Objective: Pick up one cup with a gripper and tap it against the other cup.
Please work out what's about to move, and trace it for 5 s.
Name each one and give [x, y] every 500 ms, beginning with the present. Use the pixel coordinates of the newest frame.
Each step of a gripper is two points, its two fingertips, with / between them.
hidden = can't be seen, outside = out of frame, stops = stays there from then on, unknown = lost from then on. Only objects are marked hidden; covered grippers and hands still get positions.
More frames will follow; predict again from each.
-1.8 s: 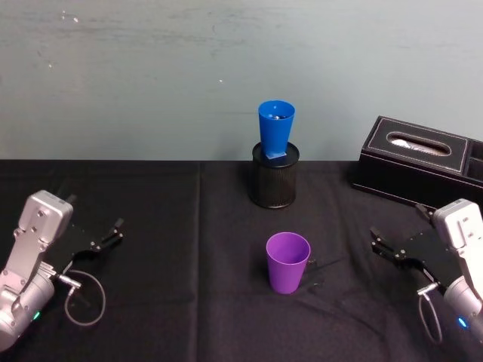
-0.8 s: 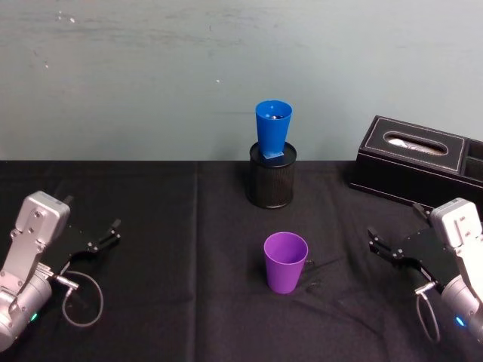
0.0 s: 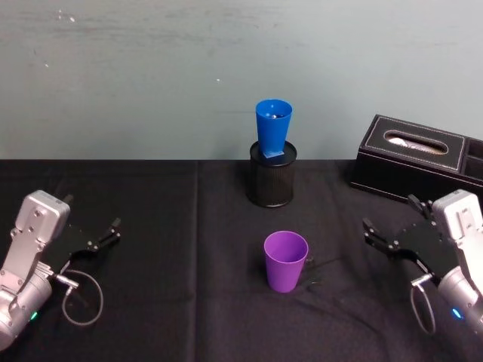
purple plastic cup: [286, 261] [286, 261] [286, 261] [286, 261] [285, 260] [281, 257] [282, 256] [282, 256] [281, 256] [283, 248] [289, 230]
right gripper: [365, 220]/[410, 196] [348, 222]/[390, 198] [312, 284]/[344, 249] [290, 289]/[318, 253] [278, 282]/[305, 246] [267, 271]/[295, 238] [262, 262]/[291, 229] [261, 259]/[288, 230] [263, 258]/[286, 233] [265, 249]/[288, 225] [270, 231]/[293, 207]

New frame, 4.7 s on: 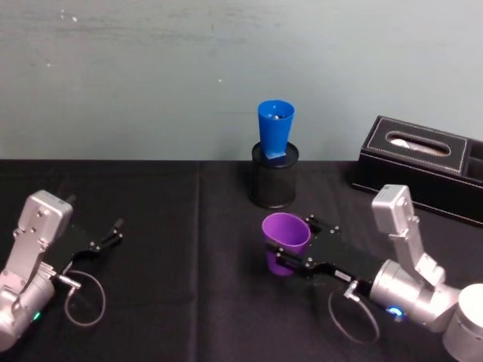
purple plastic cup: [285, 243] [292, 222] [291, 210] [290, 205] [289, 204] stops
right gripper: [266, 244]/[290, 219] [272, 223]/[294, 198] [271, 210]/[294, 186] [269, 205]/[292, 181] [268, 204]/[291, 179] stops

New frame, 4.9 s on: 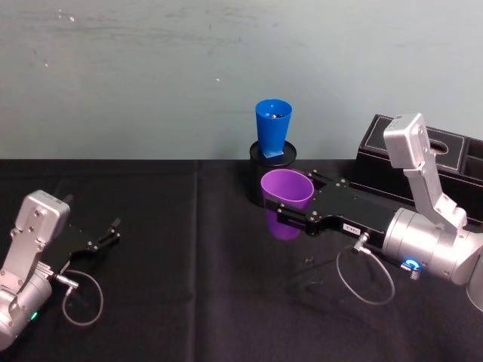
purple plastic cup: [286, 203] [286, 203] [285, 201] [285, 199] [284, 190] [282, 169] [281, 150] [281, 134] [279, 131] [281, 128] [284, 124]
right gripper: [266, 203]/[288, 179] [266, 203]/[288, 179] [265, 201]/[288, 176] [265, 198]/[288, 174] [264, 188]/[288, 164] [262, 165]/[286, 144] [261, 144]/[287, 125] [262, 127]/[287, 109] [260, 124]/[286, 107] [263, 121]/[288, 103] [266, 118]/[291, 100]

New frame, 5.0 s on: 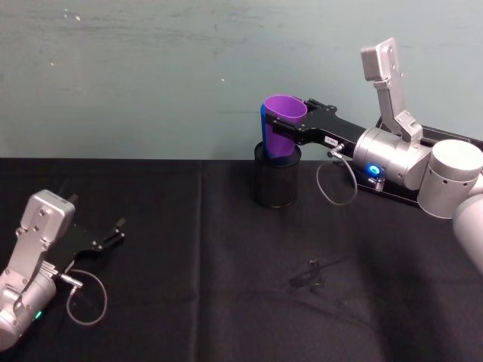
purple plastic cup: [284, 124] [284, 121] [282, 118] stops
right gripper: [266, 118]/[291, 100] [266, 114]/[291, 97] [264, 111]/[290, 94] [264, 110]/[289, 93] stops

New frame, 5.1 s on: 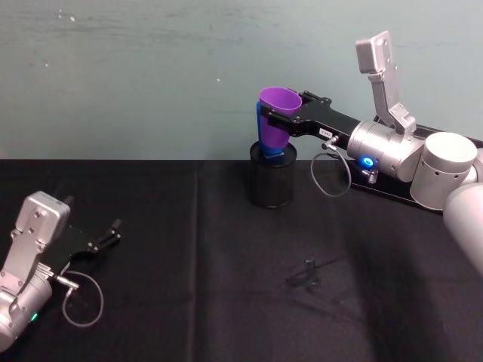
purple plastic cup: [278, 117] [278, 117] [275, 121] [272, 129] [275, 146] [281, 164] [284, 182] [283, 195] stops
right gripper: [260, 110]/[287, 93] [260, 110]/[287, 93] [257, 115]/[283, 97] [254, 122]/[279, 103] [255, 141]/[281, 120] [262, 160]/[286, 135] [264, 179]/[287, 153] [263, 194]/[285, 168] stops

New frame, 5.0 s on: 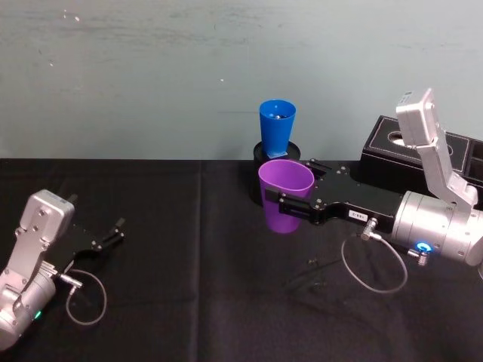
purple plastic cup: [285, 195] [284, 195] [281, 195] [280, 199] [277, 220] [282, 241] [287, 262] [287, 256] [287, 250] [285, 251] [285, 255]
right gripper: [265, 195]/[286, 168] [263, 195]/[285, 168] [261, 195]/[282, 167] [260, 199]/[281, 172] [258, 222]/[278, 193] [262, 245]/[284, 215] [267, 268]/[289, 237] [268, 259]/[291, 231] [269, 251]/[292, 225] [266, 252]/[291, 227] [266, 255]/[291, 230]

